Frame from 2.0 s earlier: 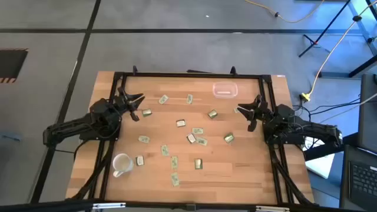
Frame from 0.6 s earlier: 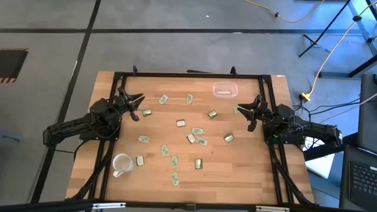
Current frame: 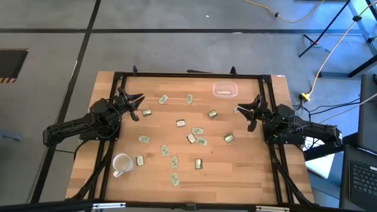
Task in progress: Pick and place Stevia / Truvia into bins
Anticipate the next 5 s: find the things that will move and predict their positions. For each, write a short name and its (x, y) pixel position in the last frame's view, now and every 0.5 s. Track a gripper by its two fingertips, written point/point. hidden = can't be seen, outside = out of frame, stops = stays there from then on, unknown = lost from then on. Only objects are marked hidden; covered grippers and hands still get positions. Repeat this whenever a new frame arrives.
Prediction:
robot's right gripper: (237, 108)/(238, 105) (237, 108)/(238, 105) (237, 108)/(238, 105) (240, 101)/(242, 98) (235, 108)/(238, 107) (232, 111)/(235, 109) (233, 112)/(235, 110) (235, 112)/(235, 112) (235, 110)/(235, 110) (224, 93)/(224, 93) (225, 91)/(225, 91)

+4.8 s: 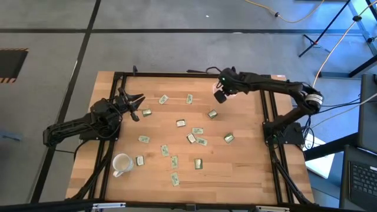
robot's right gripper: (224, 90)/(224, 90) (224, 92)/(225, 91) (219, 95)/(222, 92) (228, 127)/(230, 123) (229, 136)/(230, 134) (232, 135)/(232, 135) (232, 135)/(232, 135) (230, 135)/(230, 134) (230, 136)/(232, 134) (232, 137)/(232, 137) (233, 130)/(233, 130)

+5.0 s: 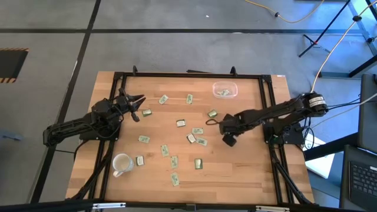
robot's right gripper: (233, 130)/(233, 130) (228, 93)/(228, 93) (228, 88)/(228, 88) (226, 90)/(226, 90) (223, 89)/(227, 86) (212, 108)/(214, 105) (213, 113)/(214, 111) (213, 114)/(214, 112) (215, 107)/(215, 107) (225, 82)/(225, 82) (226, 87)/(226, 87)

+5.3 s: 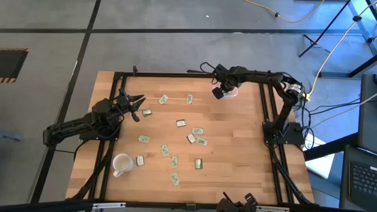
robot's right gripper: (226, 89)/(226, 89) (224, 89)/(227, 87) (205, 120)/(205, 115) (201, 130)/(202, 125) (203, 131)/(203, 127) (204, 130)/(204, 130) (213, 111)/(213, 111) (227, 87)/(227, 87) (229, 91)/(229, 91) (230, 92)/(230, 92) (220, 98)/(222, 96)

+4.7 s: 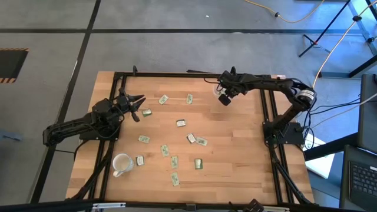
robot's left gripper: (145, 96)/(146, 98) (145, 96)/(146, 98) (145, 96)/(146, 98) (145, 96)/(146, 98) (145, 96)/(146, 98) (149, 105)/(150, 107) stops
robot's right gripper: (229, 92)/(231, 91) (211, 114)/(212, 111) (206, 141)/(206, 138) (207, 143)/(207, 142) (208, 142)/(208, 141) (210, 140)/(210, 138) (210, 136)/(210, 135) stops

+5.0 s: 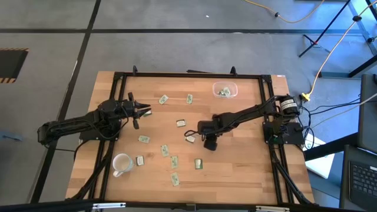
robot's left gripper: (151, 106)/(152, 109) (151, 106)/(152, 109) (151, 106)/(152, 109) (151, 106)/(152, 109) (151, 107)/(152, 109) (151, 107)/(152, 109) (151, 107)/(152, 109) (154, 99)/(155, 103) (181, 93)/(182, 97) (193, 95)/(194, 98) (190, 96)/(191, 99)
robot's right gripper: (208, 137)/(210, 132) (205, 137)/(206, 132) (206, 136)/(207, 133) (207, 128)/(207, 127) (218, 94)/(218, 94) (223, 90)/(224, 90) (223, 91)/(226, 89) (220, 90)/(224, 85) (219, 99)/(222, 95) stops

